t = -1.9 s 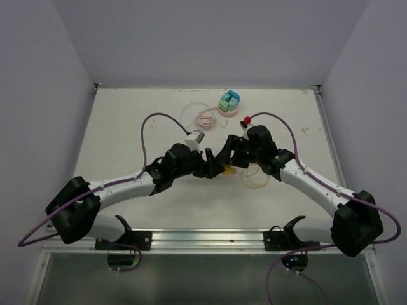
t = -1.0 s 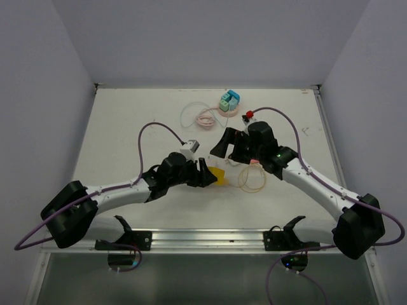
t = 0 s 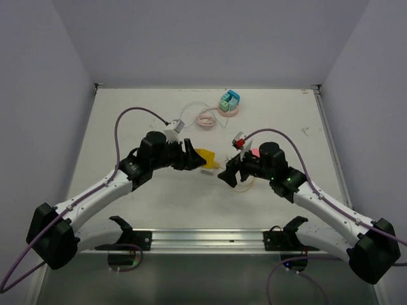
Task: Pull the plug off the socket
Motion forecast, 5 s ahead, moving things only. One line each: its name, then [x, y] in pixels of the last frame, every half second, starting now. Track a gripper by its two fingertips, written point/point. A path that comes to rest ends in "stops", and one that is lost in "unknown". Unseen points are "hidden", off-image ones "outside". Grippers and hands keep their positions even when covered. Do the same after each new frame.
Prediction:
yellow cube socket: [204, 158] [205, 158] [205, 160] [201, 158] [188, 147] [170, 136] [159, 143] [154, 157] [150, 157] [146, 154] [140, 137]
yellow charger plug with cable: [216, 165] [217, 165] [216, 166] [214, 167] [212, 164] [216, 169] [220, 167] [226, 163] [226, 168] [229, 172] [230, 173]
robot's left gripper: [195, 160]/[205, 161] [194, 160]/[204, 161] [195, 161]/[204, 162] [193, 160]/[201, 160] [185, 154]/[192, 152] [164, 139]/[172, 136] [147, 149]/[159, 149] [143, 160]/[156, 160] [140, 159]/[153, 159] [136, 161]/[150, 159] [134, 135]/[147, 133]
robot's right gripper: [218, 175]/[229, 161] [212, 173]/[220, 157] [208, 173]/[213, 162] [207, 171]/[210, 164] [204, 166]/[206, 159] [215, 177]/[218, 171] [224, 167]/[228, 164] [223, 169]/[228, 168] [221, 172]/[231, 172] [225, 157]/[240, 154] [231, 158]/[248, 152]

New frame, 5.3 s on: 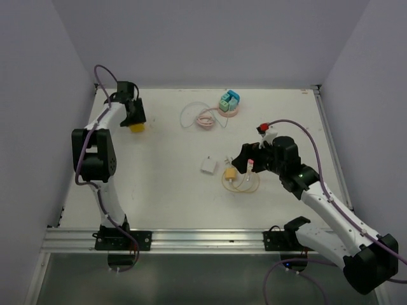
round pink socket with cord: [228, 107] [228, 107] [228, 107] [228, 107] [224, 110] [217, 115] [196, 137] [185, 162] [184, 169] stops
blue plug adapter: [234, 95] [234, 95] [234, 95] [234, 95] [229, 98] [219, 103] [194, 125] [179, 151] [178, 157] stops
teal plug adapter: [226, 98] [226, 98] [226, 98] hidden hidden [209, 111] [189, 132] [178, 160] [178, 167] stops
green plug adapter: [224, 105] [224, 105] [224, 105] hidden hidden [211, 118] [195, 138] [186, 163] hidden [188, 171] [188, 170]
light blue charger plug with cable: [233, 104] [233, 104] [233, 104] hidden hidden [218, 112] [199, 131] [187, 154] [187, 159] stops
robot's left gripper: [129, 125]/[142, 122] [123, 124]/[136, 122] [120, 123]/[139, 119] [131, 149]/[152, 146] [133, 150]/[153, 148] [133, 149]/[153, 147] [130, 149]/[150, 146] [131, 149]/[150, 145] [144, 150]/[162, 147] [161, 161]/[177, 159] [166, 165]/[180, 164]
robot's right gripper: [233, 162]/[250, 157] [234, 167]/[251, 163] [226, 155]/[243, 150] [204, 125]/[216, 119] [197, 128]/[205, 121] [195, 128]/[196, 127] [176, 176]/[176, 175] [186, 216]/[187, 214] [193, 217]/[196, 204] [193, 166]/[204, 156] [185, 154]/[196, 147]

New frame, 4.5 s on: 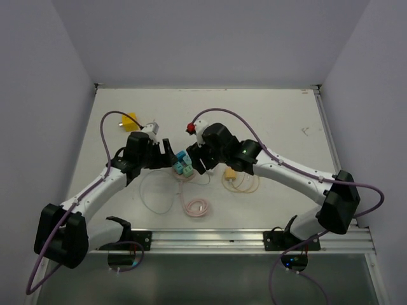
round pink socket with cord: [184, 170] [185, 169] [185, 169] [186, 169] [187, 169] [188, 168] [189, 167] [192, 166] [194, 165] [197, 163] [198, 163]
blue plug adapter: [179, 156] [180, 156] [180, 156] [181, 156] [181, 156] [183, 155] [185, 154] [187, 152] [190, 151] [193, 149] [194, 148]
teal plug adapter: [178, 168] [179, 168] [179, 168] [179, 168] [180, 168] [182, 167] [184, 165] [186, 164] [188, 162] [190, 160] [191, 159]
green plug adapter: [188, 171] [188, 170] [189, 170] [189, 170] [190, 170] [191, 169] [192, 169] [194, 168] [196, 166] [198, 164] [199, 164]
light blue charger plug with cable: [187, 160] [187, 160] hidden hidden hidden hidden hidden hidden hidden hidden [221, 129]
robot's left gripper: [161, 161]/[177, 159] [166, 165]/[180, 164] [169, 165]/[180, 164] [171, 165]/[180, 164] [174, 165]/[179, 164] [178, 164]/[183, 163] [179, 163]/[184, 162] [181, 162]/[186, 161] [184, 162]/[188, 161] [187, 160]/[190, 159] [187, 160]/[191, 159]
robot's right gripper: [193, 166]/[204, 156] [185, 154]/[196, 147] [185, 160]/[194, 155] [185, 161]/[192, 158] [186, 161]/[191, 158] [188, 160]/[194, 158] [189, 159]/[195, 157] [191, 158]/[197, 156] [194, 157]/[200, 155] [192, 148]/[198, 147] [196, 129]/[203, 128]

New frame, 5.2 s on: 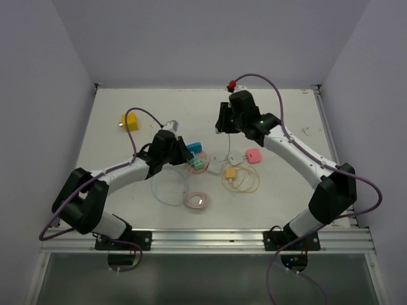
light blue charger plug with cable: [221, 129] [267, 83] [274, 59] [259, 98] [242, 136] [240, 141] [241, 140] hidden [241, 140] stops
robot's right gripper: [217, 125]/[224, 125] [269, 70]/[276, 72] [304, 9]/[312, 11] [251, 119]/[256, 121] [239, 138]/[243, 139] [239, 136]/[249, 140] [247, 127]/[264, 130] [205, 170]/[216, 160] [193, 217]/[196, 208] stops

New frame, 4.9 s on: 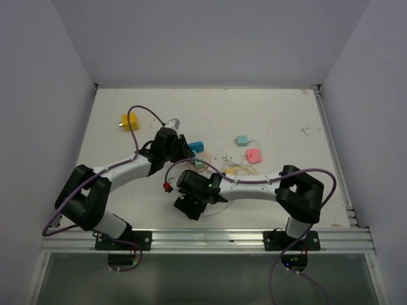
robot's right gripper: [190, 217]/[195, 206] [194, 212]/[195, 210] [192, 214]/[192, 214] [205, 189]/[205, 189] [215, 171]/[215, 170] [258, 140]/[258, 140] [243, 145]/[257, 143] [205, 151]/[221, 142] [188, 165]/[202, 156] [190, 162]/[198, 157] [189, 162]/[197, 157]

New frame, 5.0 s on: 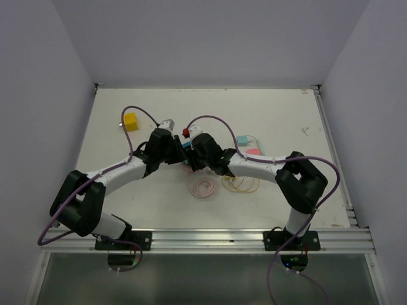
robot's left gripper: [181, 159]/[186, 158] [183, 159]/[188, 158] [184, 159]/[189, 158] [185, 158]/[190, 157] [186, 158]/[191, 157] [186, 157]/[191, 156] [185, 157]/[190, 156] [180, 158]/[190, 157] [173, 162]/[188, 160] [171, 161]/[187, 157] [176, 161]/[189, 157]
robot's right gripper: [189, 162]/[197, 157] [191, 162]/[199, 157] [192, 162]/[200, 157] [194, 161]/[202, 156] [190, 153]/[198, 148] [202, 139]/[211, 135] [242, 148]/[251, 147] [239, 149]/[252, 149] [235, 148]/[250, 148] [231, 153]/[245, 152] [228, 154]/[242, 153]

